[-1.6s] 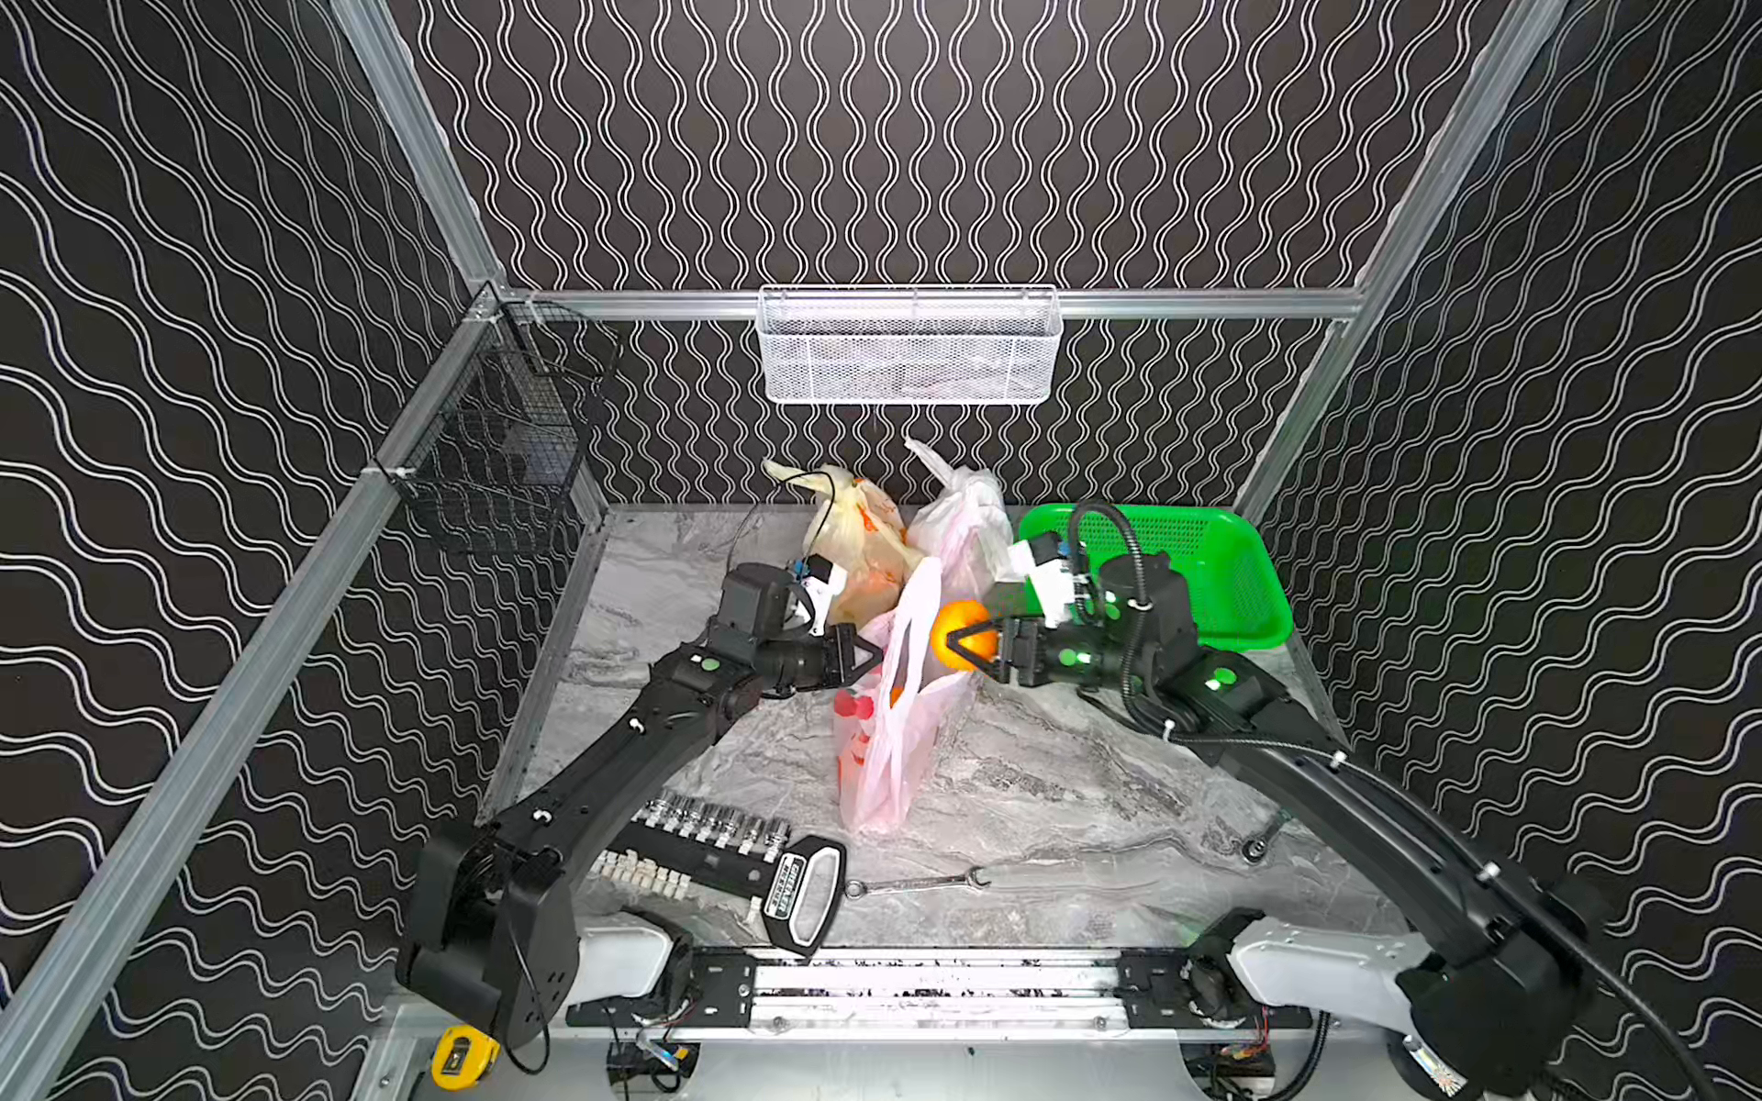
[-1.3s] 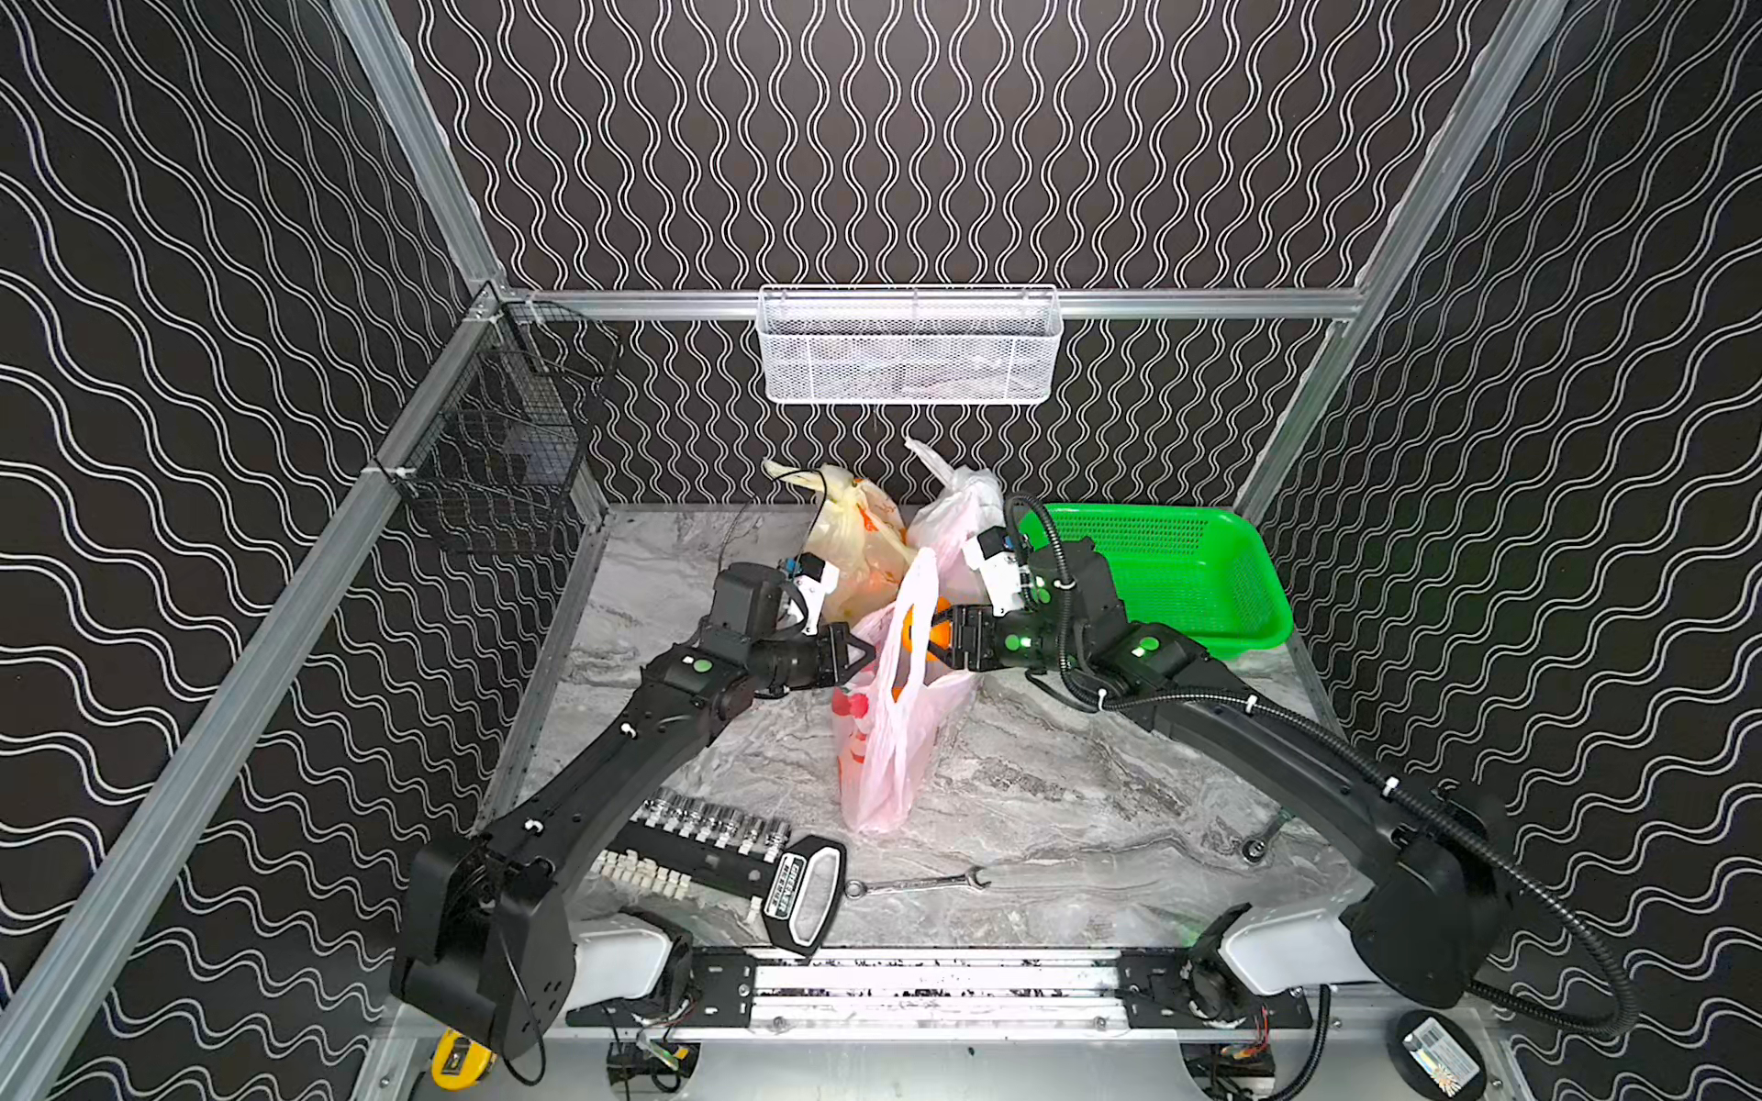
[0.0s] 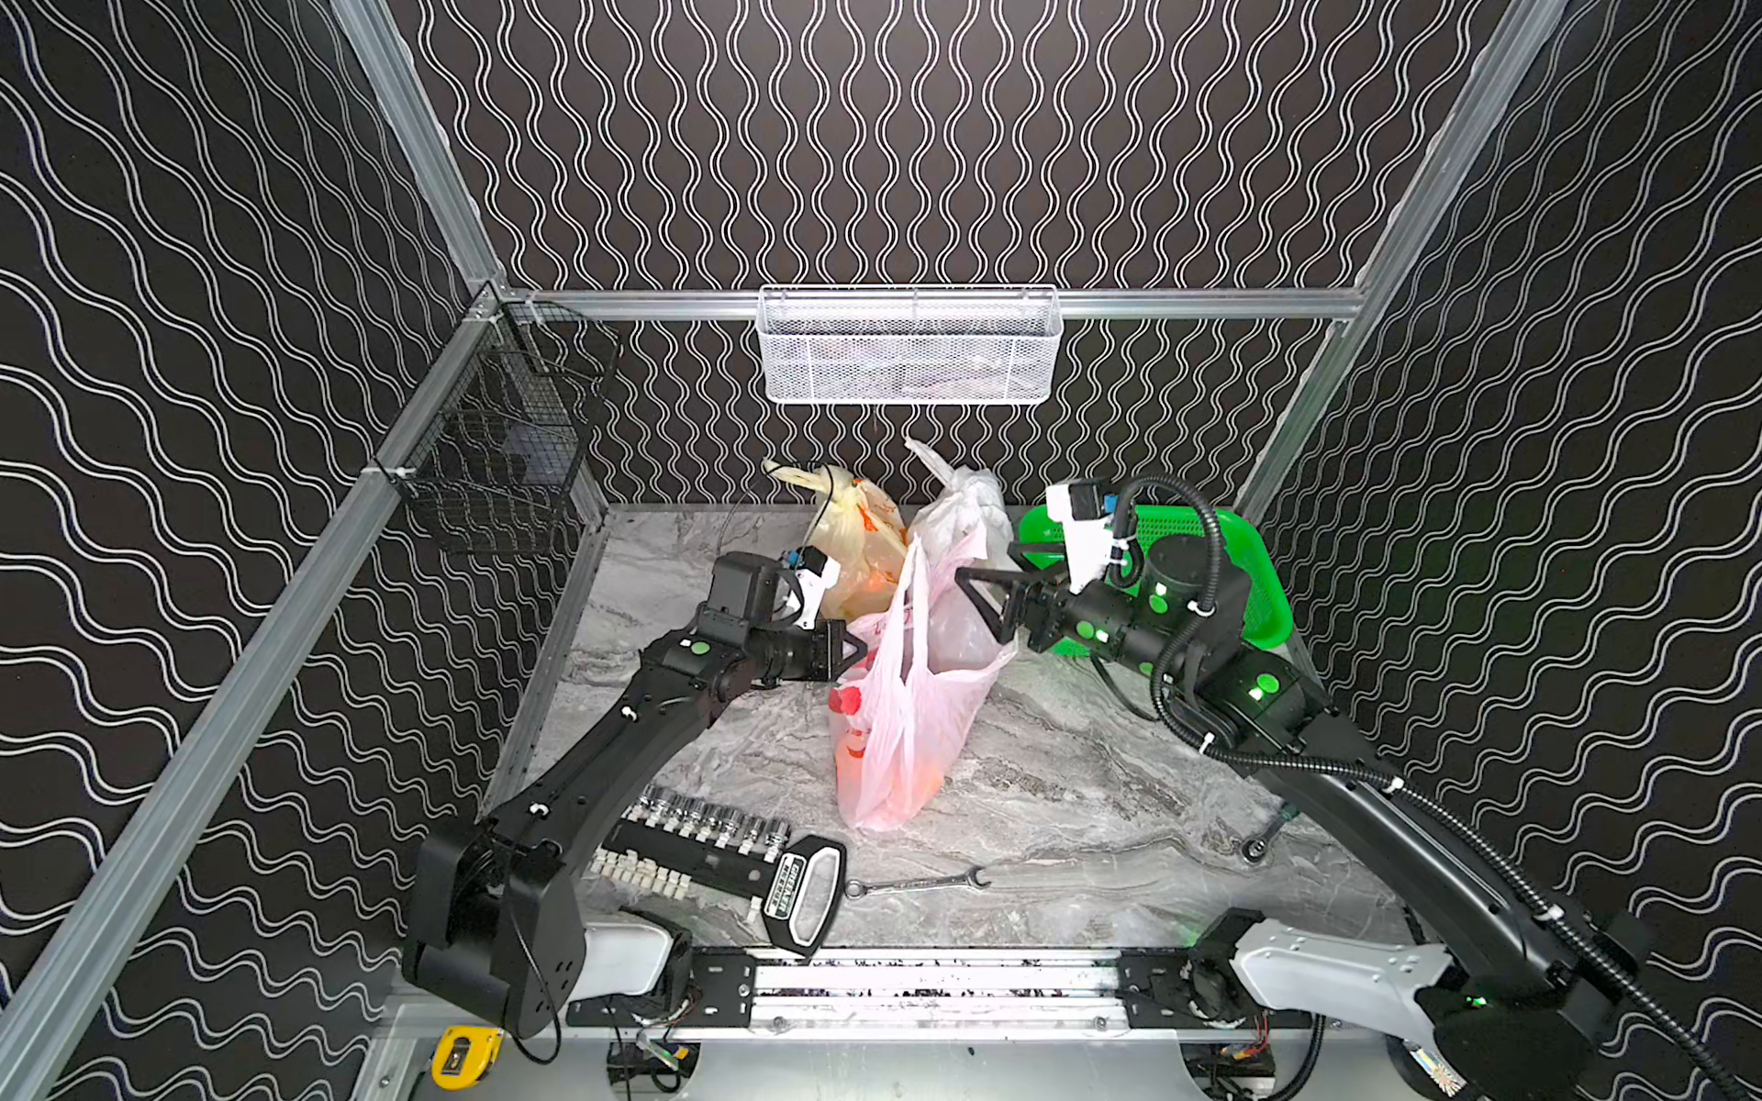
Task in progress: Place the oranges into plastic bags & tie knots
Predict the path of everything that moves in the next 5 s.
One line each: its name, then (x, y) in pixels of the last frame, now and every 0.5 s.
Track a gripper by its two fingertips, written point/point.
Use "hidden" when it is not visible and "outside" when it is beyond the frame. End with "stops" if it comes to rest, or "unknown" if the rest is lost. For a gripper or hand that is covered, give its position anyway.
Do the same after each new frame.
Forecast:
pink plastic bag: (911, 699) (913, 696) (914, 694) (916, 695) (918, 698) (936, 688) (949, 667) (918, 654) (902, 650) stops
robot's left gripper: (864, 648)/(866, 648) (865, 648)/(866, 648) (865, 647)/(866, 647) (830, 604)/(867, 607) (886, 641)/(952, 678) (941, 656)/(951, 661) (914, 587)/(916, 588) (876, 557)/(877, 558) (845, 555)/(845, 555) stops
robot's right gripper: (961, 575)/(1009, 546) (962, 550)/(988, 540) (966, 536)/(983, 531) (978, 536)/(978, 536) (992, 528)/(992, 528) (1009, 532)/(1009, 532) (1056, 534)/(1056, 534) (1000, 564)/(1000, 564) (1011, 595)/(1067, 552) (996, 623)/(1034, 567) (1005, 666)/(997, 595)

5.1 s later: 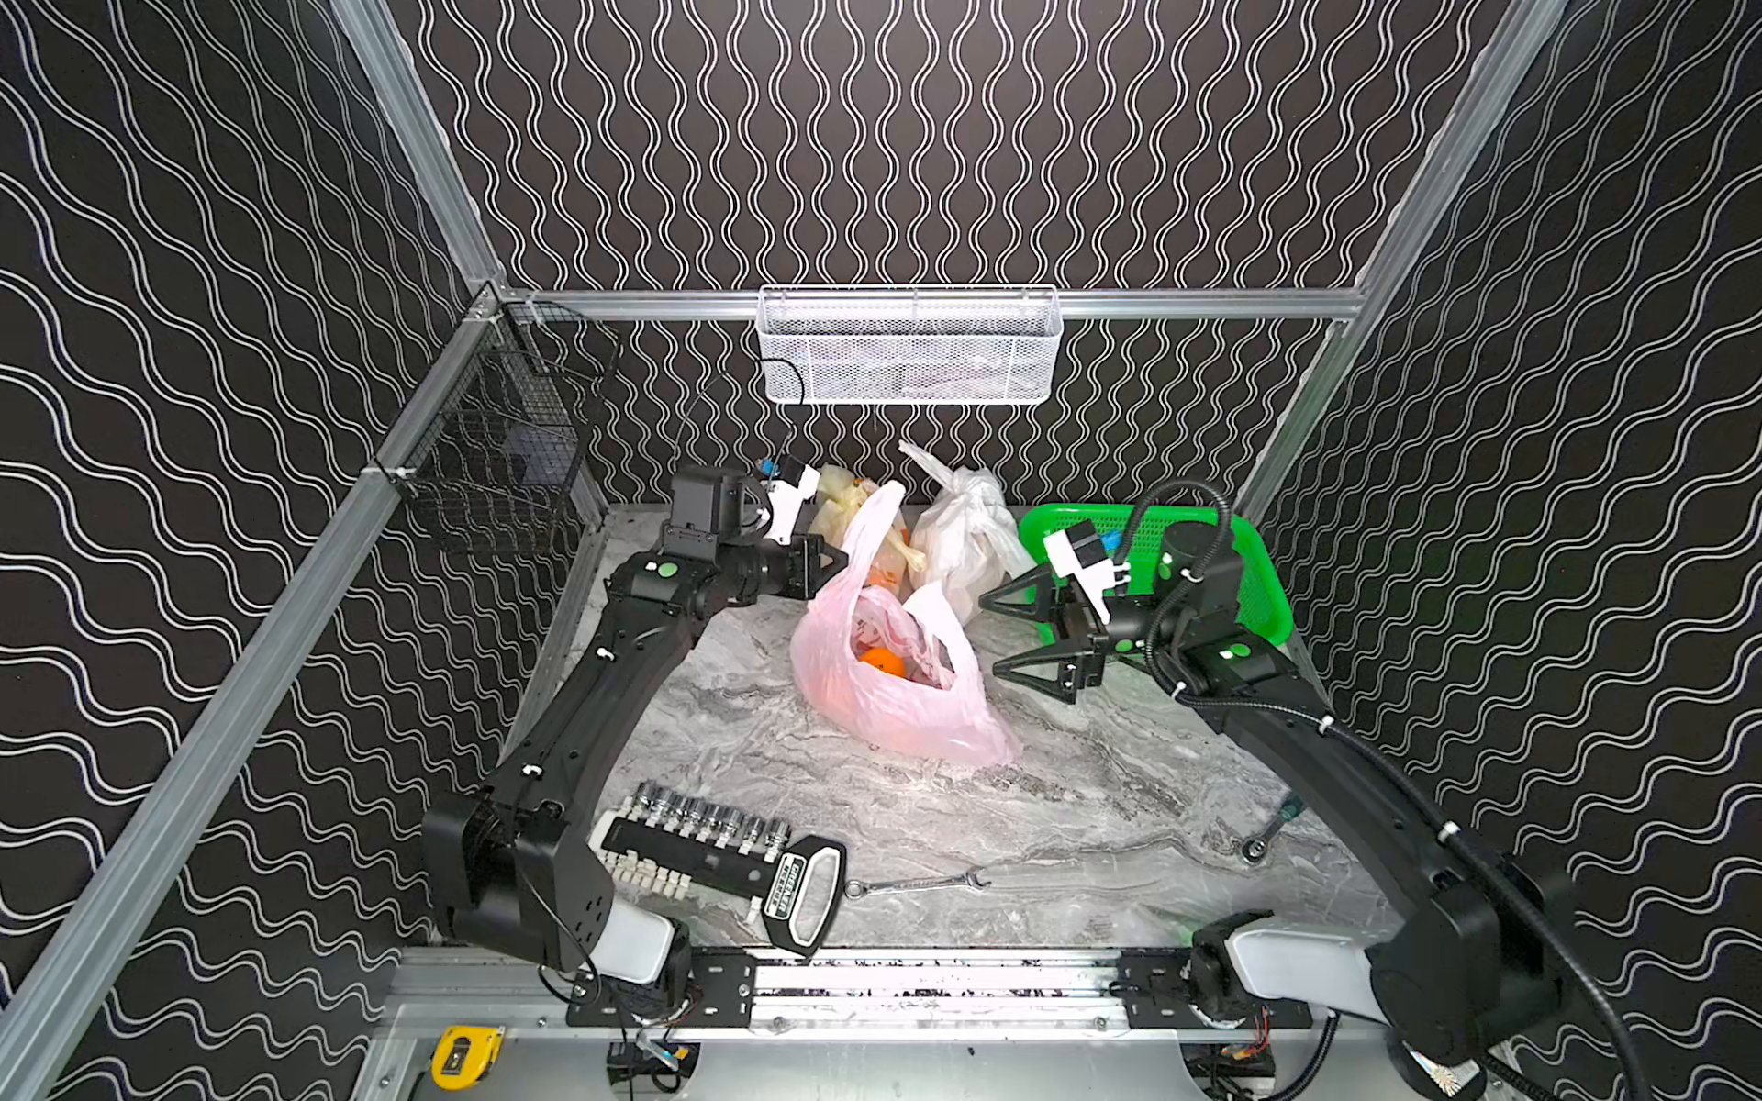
pink plastic bag: (898, 652) (896, 654) (896, 659) (900, 669) (904, 679) (906, 685) (905, 685) (904, 685) (908, 685) (919, 685) (934, 693)
orange: (878, 666) (880, 666) (881, 667) (880, 670) (879, 673) (878, 674) (878, 674) (878, 674) (883, 677) (896, 683) (914, 697)
robot's left gripper: (845, 558)/(846, 558) (848, 559)/(849, 559) (859, 567)/(860, 567) (810, 551)/(845, 551) (861, 572)/(892, 593) (877, 590)/(894, 605) (886, 596)/(887, 597) (884, 600)/(885, 601) (885, 600)/(885, 600) (885, 599)/(885, 600) (967, 637)/(969, 638)
robot's right gripper: (995, 673)/(983, 603) (950, 678)/(933, 618) (925, 651)/(918, 625) (919, 645)/(919, 645) (910, 658)/(910, 658) (909, 659)/(909, 659) (907, 670)/(908, 658) (939, 644)/(961, 595) (930, 583)/(951, 553) (933, 579)/(937, 573) (960, 570)/(961, 570)

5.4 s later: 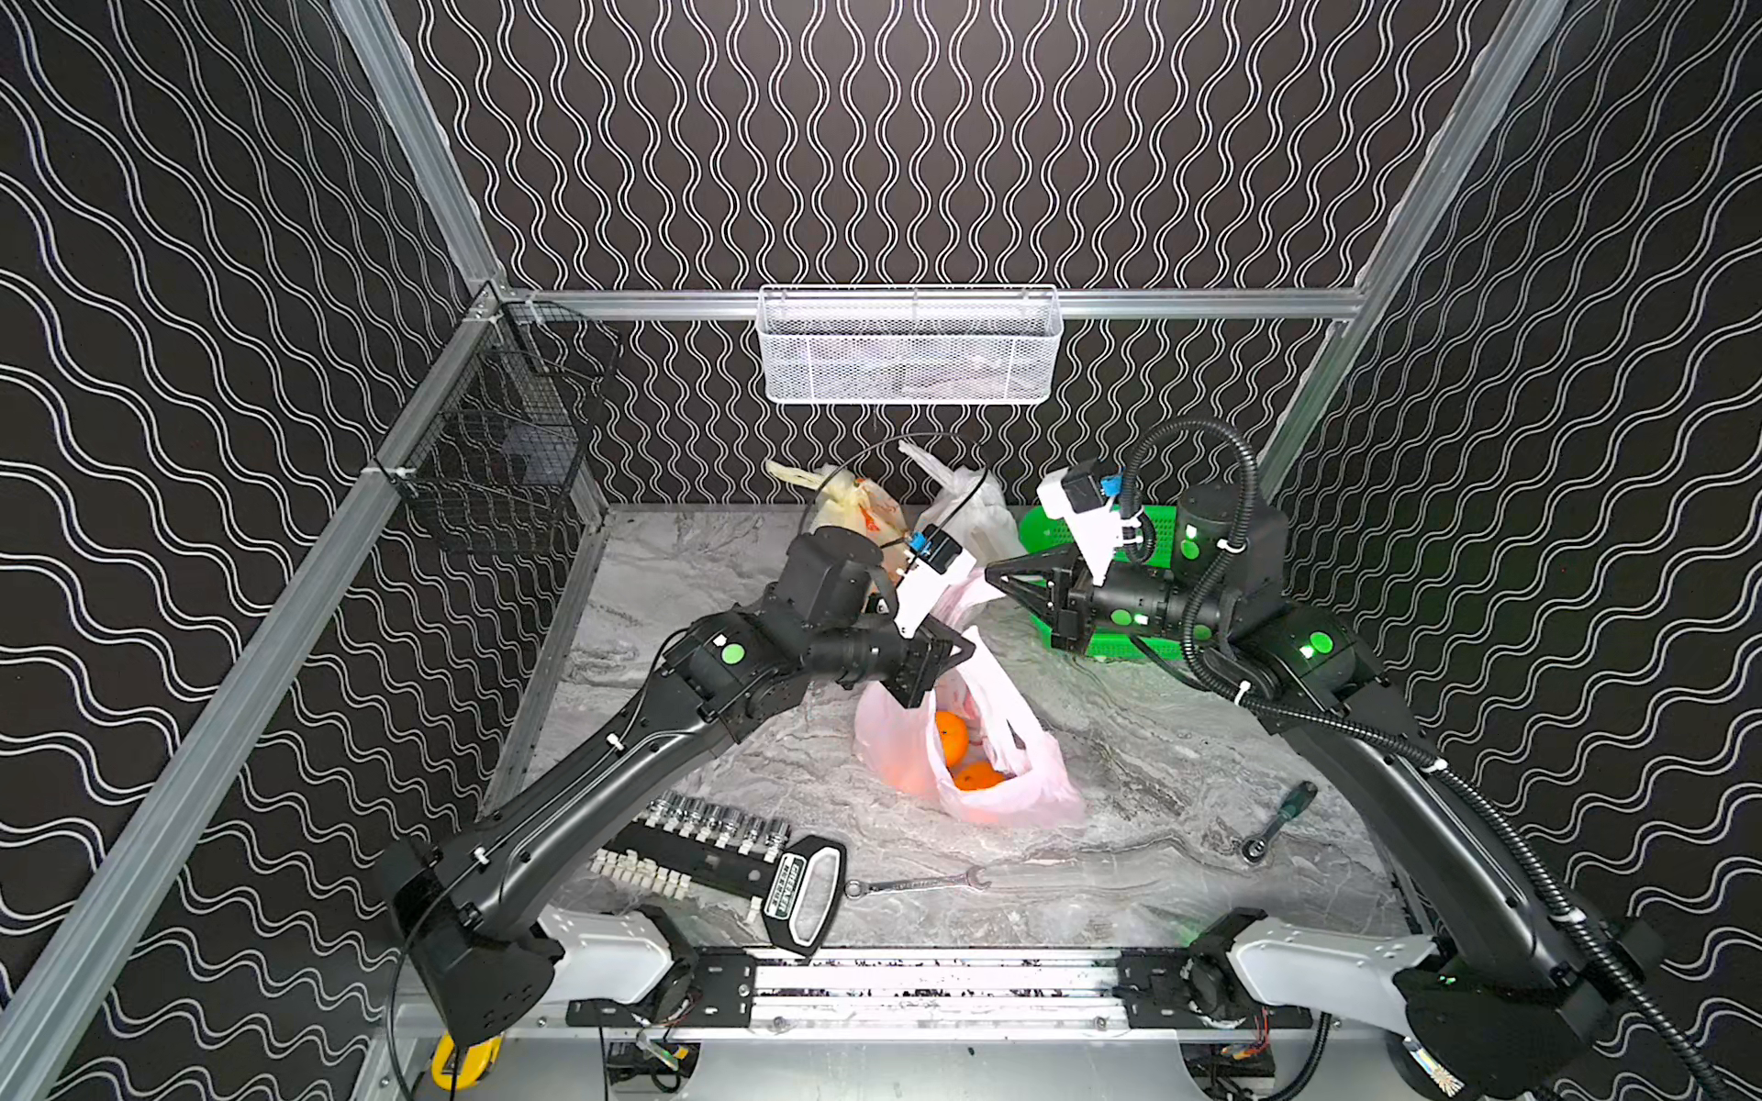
robot's left gripper: (972, 649)/(973, 650) (933, 607)/(934, 608) (914, 596)/(915, 596) (920, 622)/(922, 623) (909, 623)/(919, 631) (917, 579)/(947, 610) (951, 629)/(976, 664) (961, 657)/(975, 679) (955, 671)/(955, 672) (940, 662)/(941, 664) (943, 663)/(943, 665)
robot's right gripper: (988, 572)/(988, 572) (1012, 546)/(1012, 546) (926, 657)/(926, 657) (939, 705)/(939, 705) (939, 712)/(939, 712) (942, 718)/(942, 718) (940, 723)/(940, 723) (944, 724)/(944, 724) (954, 718)/(954, 718) (970, 720)/(997, 657) (995, 633)/(1016, 610)

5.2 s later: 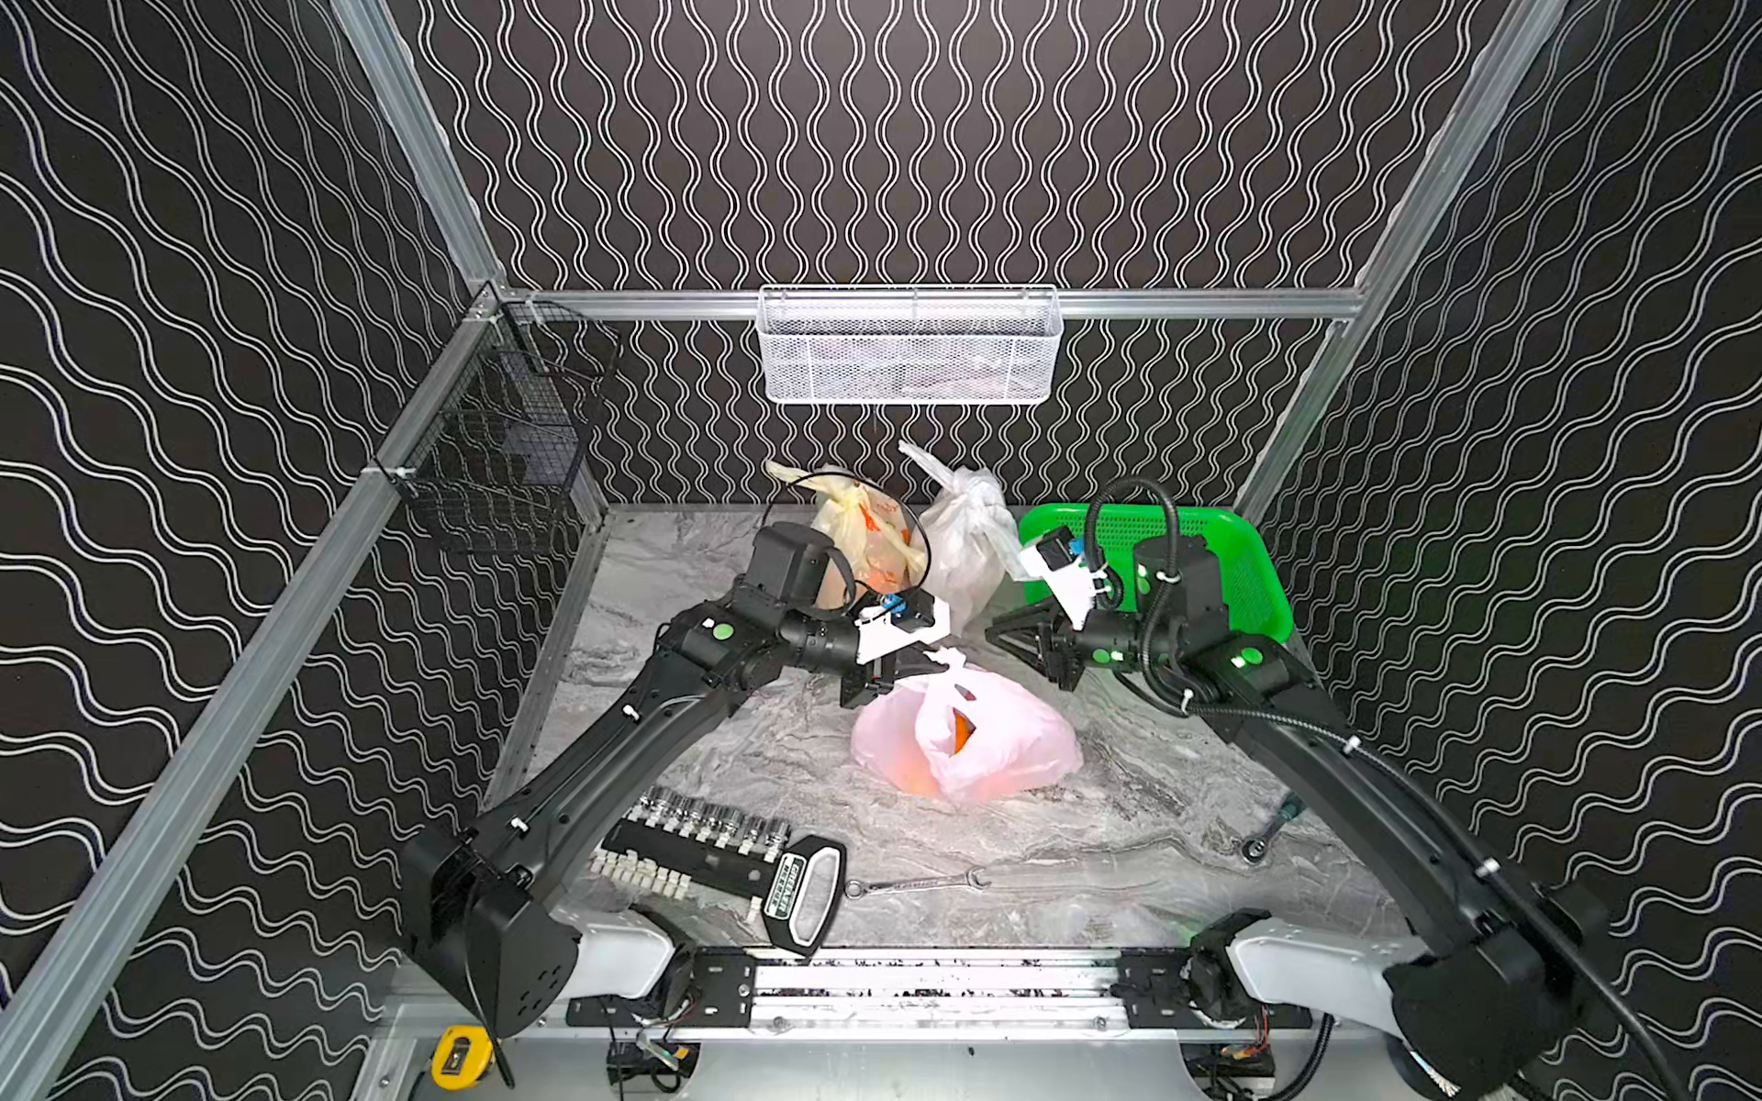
robot's left gripper: (947, 665)/(947, 667) (945, 664)/(945, 666) (941, 664)/(941, 666) (939, 659)/(940, 660) (927, 666)/(929, 679) (915, 669)/(919, 689) (918, 679)/(921, 695) (918, 690)/(918, 692) (921, 674)/(921, 676) (923, 658)/(923, 660) (920, 652)/(921, 655)
robot's right gripper: (986, 631)/(992, 622) (977, 668)/(988, 641) (951, 697)/(984, 644) (952, 696)/(973, 664) (961, 673)/(967, 665) (963, 680)/(967, 675) (956, 683)/(960, 677) (958, 688)/(965, 677) (996, 603)/(1010, 587) (966, 638)/(967, 630) (940, 700)/(939, 662)

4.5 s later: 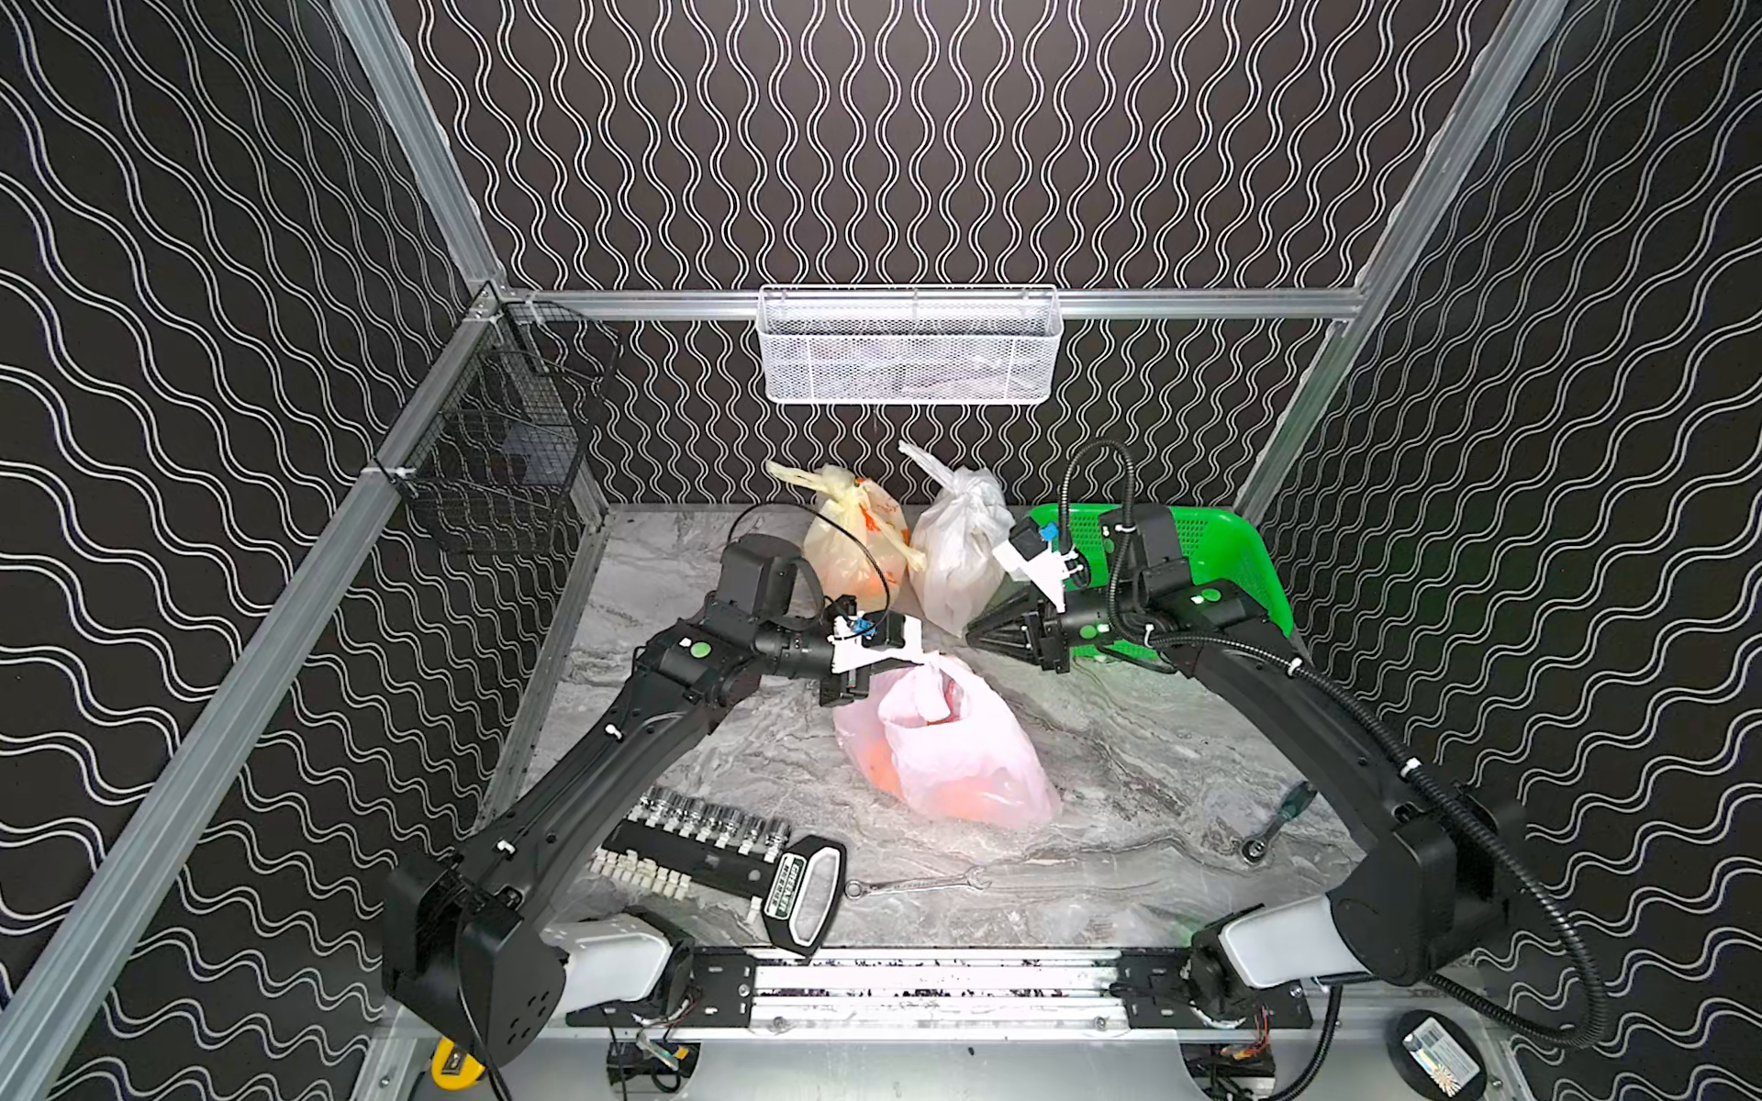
robot's left gripper: (923, 658)/(923, 660) (920, 652)/(921, 655) (916, 643)/(916, 646) (913, 652)/(913, 654) (911, 652)/(912, 654) (910, 657)/(911, 659) (909, 653)/(919, 691) (843, 656)/(881, 725) (851, 670)/(875, 710) (862, 694)/(862, 696) (847, 699)/(848, 700)
robot's right gripper: (966, 638)/(967, 630) (940, 700)/(939, 662) (907, 684)/(916, 650) (926, 641)/(933, 632) (926, 646)/(926, 646) (937, 648)/(937, 648) (943, 666)/(943, 666) (947, 666)/(947, 666) (947, 667)/(947, 667) (950, 663)/(950, 663) (995, 621)/(995, 621)

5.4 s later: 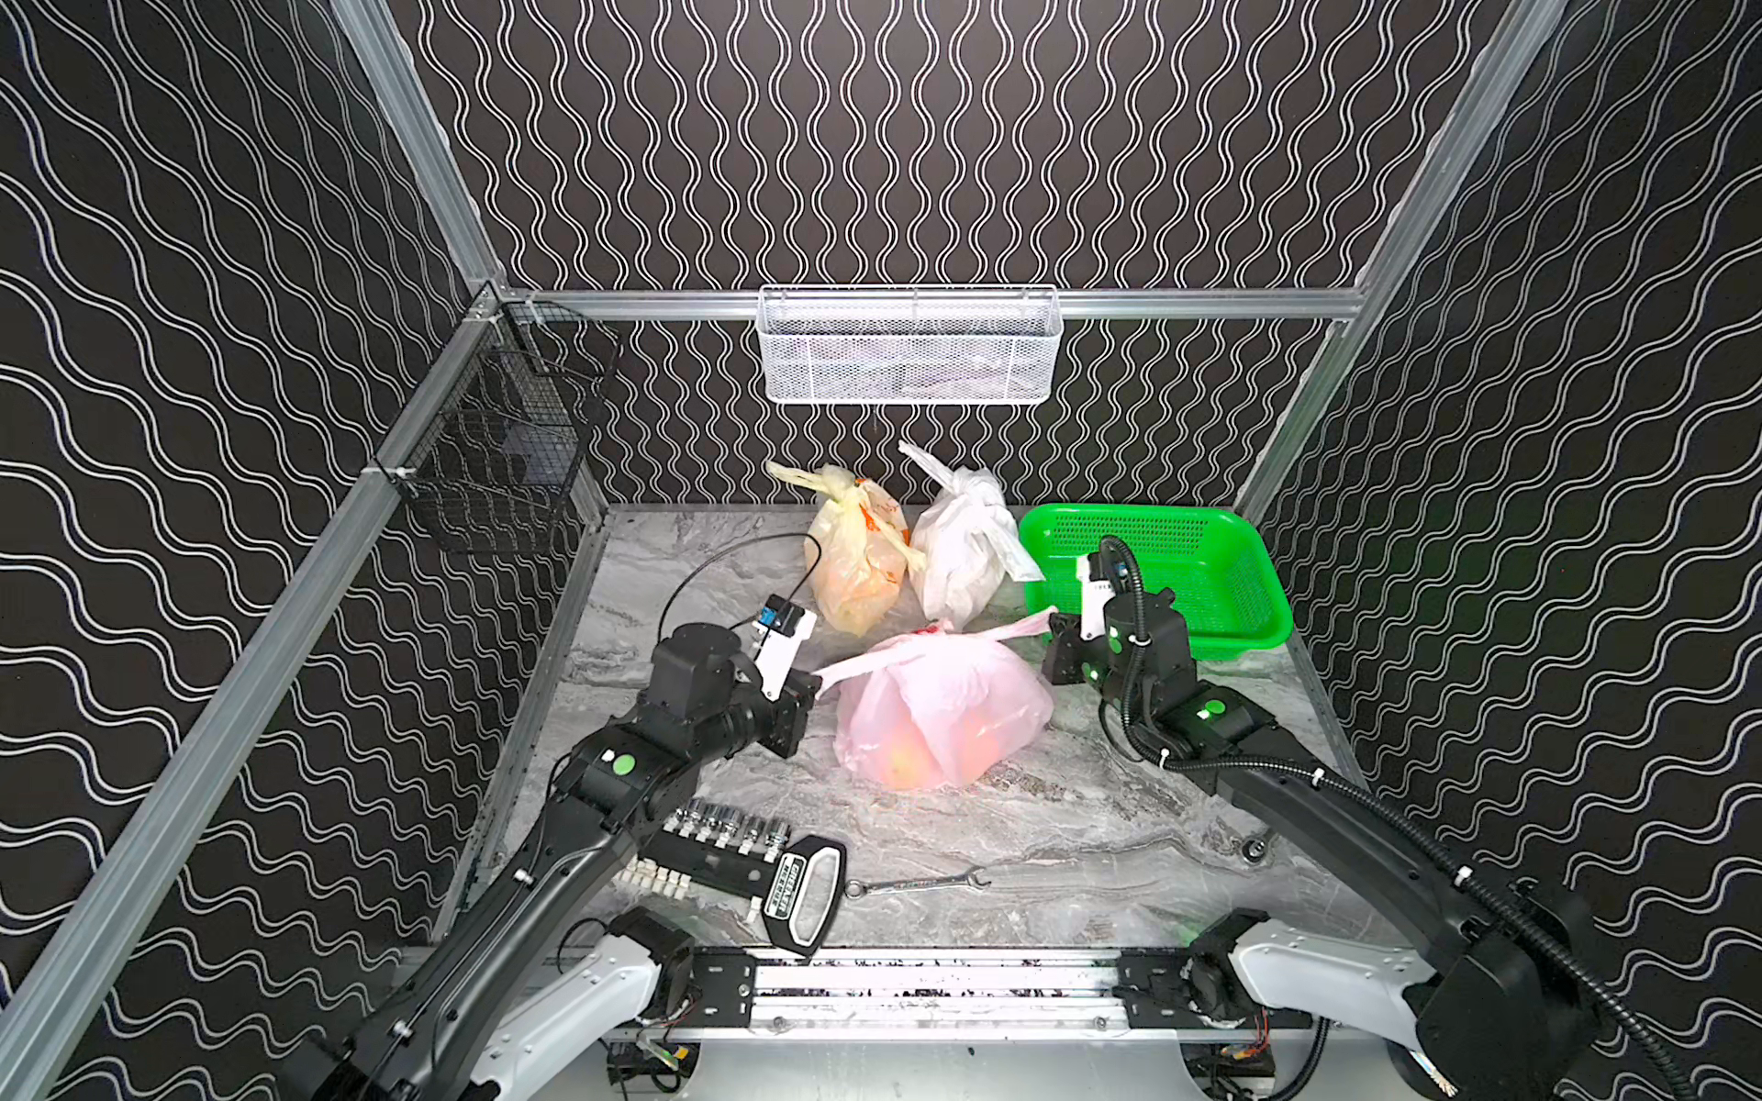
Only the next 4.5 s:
pink plastic bag: (936, 705) (942, 707) (944, 707) (944, 707) (944, 707) (944, 708) (943, 714) (948, 717) (958, 738) (966, 773)
robot's left gripper: (817, 680)/(818, 681) (760, 697)/(761, 697) (749, 621)/(812, 623) (761, 622)/(816, 615) (761, 635)/(815, 627) (762, 644)/(816, 636) (760, 648)/(815, 641) (752, 650)/(810, 645) (762, 640)/(825, 643) (795, 671)/(860, 678)
robot's right gripper: (1053, 614)/(1053, 614) (1100, 643)/(1100, 643) (1051, 604)/(1116, 577) (931, 671)/(968, 620) (914, 691)/(944, 643) (920, 700)/(947, 655) (917, 703)/(952, 660) (924, 694)/(940, 677) (946, 695)/(950, 695) (938, 710)/(999, 718)

